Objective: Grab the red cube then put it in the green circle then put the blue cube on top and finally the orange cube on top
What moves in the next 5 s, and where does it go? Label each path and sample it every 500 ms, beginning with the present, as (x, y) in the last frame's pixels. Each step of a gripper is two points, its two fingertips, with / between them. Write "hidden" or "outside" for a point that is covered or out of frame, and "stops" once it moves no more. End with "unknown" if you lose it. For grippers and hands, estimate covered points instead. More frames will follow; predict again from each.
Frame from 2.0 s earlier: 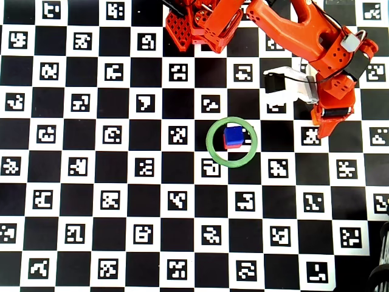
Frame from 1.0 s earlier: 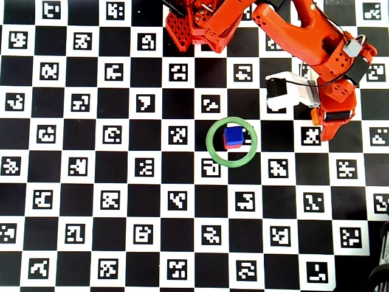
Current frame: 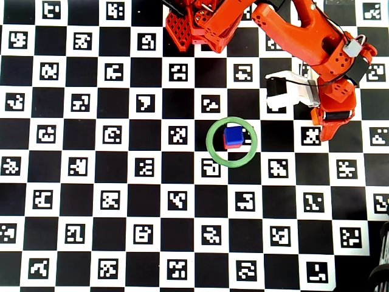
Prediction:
orange cube: (320, 116) (320, 116) (320, 114) (322, 113) (307, 131) (254, 135) hidden hidden (246, 128) (237, 130) hidden
red robot gripper: (323, 141)/(317, 106) (326, 142)/(319, 106) (323, 123)/(319, 105) (324, 122)/(320, 104) (309, 140)/(305, 122) (256, 145)/(252, 127) (232, 142)/(231, 123) (240, 140)/(238, 121) (249, 138)/(244, 119) (238, 140)/(236, 121) (233, 141)/(231, 123)

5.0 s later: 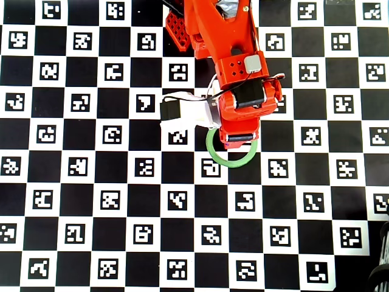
red robot gripper: (233, 141)/(231, 123) (237, 140)/(235, 122) (238, 143)/(235, 124) (238, 142)/(236, 123) (238, 142)/(236, 123) (238, 142)/(236, 123) (241, 143)/(238, 122) (244, 152)/(239, 121) (229, 152)/(227, 117) (191, 140)/(195, 108) (183, 129)/(186, 108)

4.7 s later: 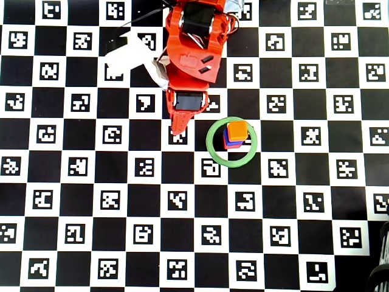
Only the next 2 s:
red robot gripper: (175, 134)/(182, 105) (188, 125)/(188, 110) (201, 116)/(194, 116) (205, 107)/(199, 106) (205, 105)/(200, 105)

